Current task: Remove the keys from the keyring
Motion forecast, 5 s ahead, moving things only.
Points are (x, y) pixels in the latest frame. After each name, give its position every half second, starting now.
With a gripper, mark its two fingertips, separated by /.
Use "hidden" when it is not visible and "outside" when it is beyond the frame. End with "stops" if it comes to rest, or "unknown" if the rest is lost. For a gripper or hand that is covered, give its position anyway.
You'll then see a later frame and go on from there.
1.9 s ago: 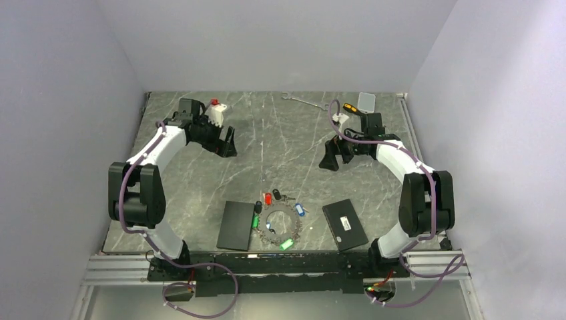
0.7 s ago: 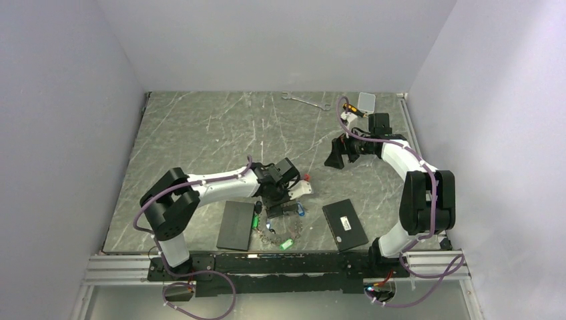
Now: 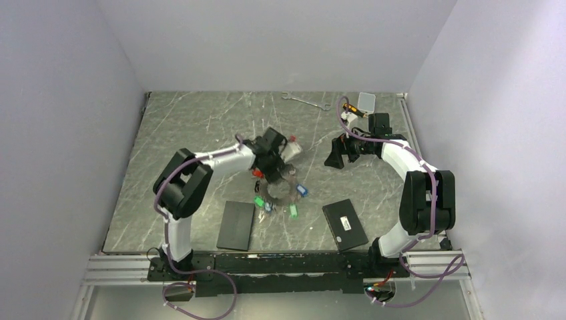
large metal keyring with colored tagged keys: (279, 190) (275, 166) (274, 161) (274, 161) (274, 161) (271, 164) (267, 165) (271, 166) stops
robot's left gripper: (264, 160)/(274, 178) (253, 135)/(265, 147) (268, 158)/(275, 169) (272, 167)/(280, 180) (270, 165)/(277, 178) (273, 173)/(276, 177) (273, 171)/(275, 174) (276, 164)/(278, 167) (277, 166)/(278, 168) (278, 166)/(280, 168) (262, 145)/(269, 151)
robot's right gripper: (325, 163)/(338, 153) (325, 164)/(338, 154) (324, 163)/(337, 154) (324, 162)/(337, 153) (324, 162)/(337, 153) (323, 162)/(336, 153) (311, 163)/(319, 144) (296, 168)/(297, 148) (289, 170)/(287, 153) (284, 166)/(284, 162) (287, 164)/(287, 163)

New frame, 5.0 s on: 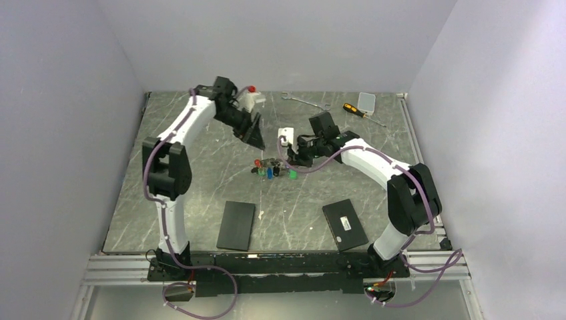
large metal keyring with colored tagged keys: (273, 167) (277, 158) (276, 156) (275, 156) (276, 154) (276, 152) (276, 150) (276, 152) (277, 154) (277, 156) (275, 165)
robot's left gripper: (259, 143)/(266, 148) (255, 135)/(260, 143) (274, 145)/(277, 154) (274, 147)/(277, 156) (276, 146)/(280, 154) (279, 145)/(282, 151) (281, 141)/(284, 146) (282, 146)/(282, 146) (276, 146)/(276, 146) (273, 147)/(273, 147) (276, 155)/(276, 155)
robot's right gripper: (287, 163)/(287, 163) (288, 155)/(288, 154) (285, 153)/(285, 152) (285, 152)/(285, 152) (285, 150)/(285, 149) (284, 148)/(285, 148) (284, 146)/(284, 146) (284, 148)/(285, 148) (289, 149)/(289, 149) (288, 153)/(289, 152) (296, 151)/(300, 147)

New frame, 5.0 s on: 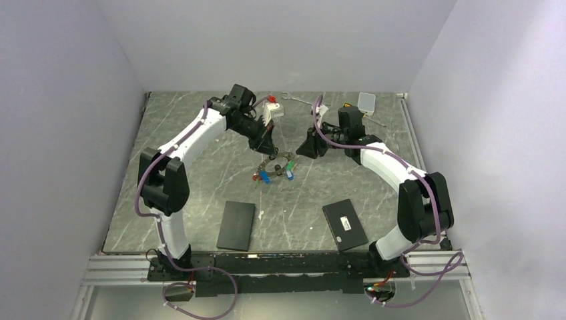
robot's left gripper: (276, 155)/(276, 155) (278, 155)/(278, 155) (282, 152)/(282, 152) (277, 152)/(277, 152) (275, 149)/(275, 149) (276, 144)/(276, 144) (278, 144)/(278, 144) (277, 143)/(277, 143) (273, 147)/(273, 147) (272, 151)/(272, 151) (277, 155)/(277, 155)
robot's right gripper: (296, 152)/(300, 147) (289, 155)/(291, 151) (287, 157)/(290, 150) (287, 157)/(289, 150) (284, 153)/(287, 146) (277, 154)/(280, 147) (272, 151)/(276, 143) (275, 144)/(275, 144) stops

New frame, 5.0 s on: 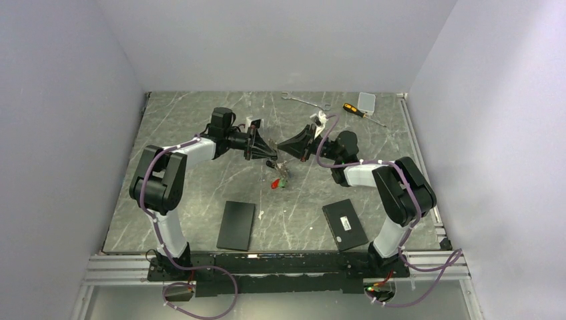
robot's left gripper: (277, 156)/(277, 156) (275, 157)/(275, 157) (274, 149)/(274, 149) (271, 144)/(271, 144) (273, 151)/(273, 151) (273, 152)/(273, 152) (273, 153)/(273, 153) (273, 153)/(273, 153) (274, 153)/(274, 153) (273, 153)/(273, 153) (268, 149)/(268, 149)
robot's right gripper: (278, 145)/(278, 145) (279, 146)/(279, 146) (279, 145)/(279, 145) (278, 142)/(278, 142) (278, 151)/(279, 149) (277, 155)/(279, 150) (274, 154)/(275, 146) (272, 160)/(274, 149) (272, 156)/(274, 147) (274, 151)/(274, 150) (274, 149)/(274, 149)

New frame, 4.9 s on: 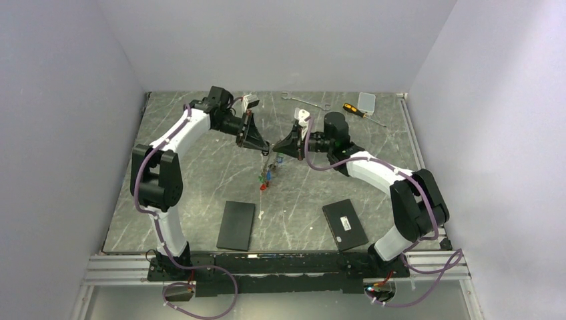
robot's left gripper: (268, 148)/(268, 148) (269, 152)/(269, 152) (269, 152)/(269, 152) (269, 150)/(269, 150) (269, 151)/(269, 151) (272, 155)/(272, 155) (262, 151)/(262, 151) (259, 154)/(259, 154) (258, 150)/(258, 150) (261, 151)/(261, 151) (258, 159)/(258, 159)
robot's right gripper: (274, 149)/(274, 148) (275, 149)/(275, 149) (276, 147)/(276, 146) (272, 147)/(272, 147) (269, 147)/(270, 147) (269, 149)/(270, 149) (275, 155)/(278, 149) (287, 148)/(290, 140) (288, 150)/(290, 142) (282, 151)/(283, 142) (277, 157)/(278, 148)

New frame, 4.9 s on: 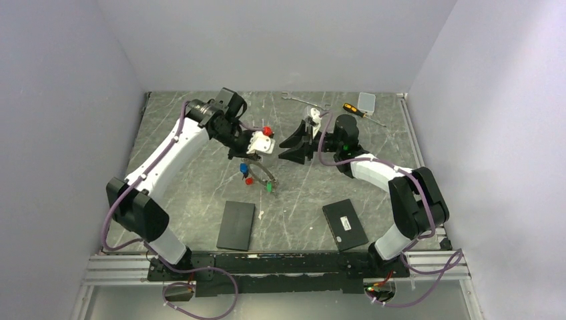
large metal keyring with colored tagged keys: (260, 172) (269, 178) (266, 179) (266, 182) (267, 181) (269, 179) (271, 179) stops
robot's right gripper: (278, 156)/(279, 146) (274, 164)/(273, 153) (270, 167)/(269, 157) (268, 164)/(268, 158) (267, 161)/(267, 161) (271, 157)/(271, 157) stops

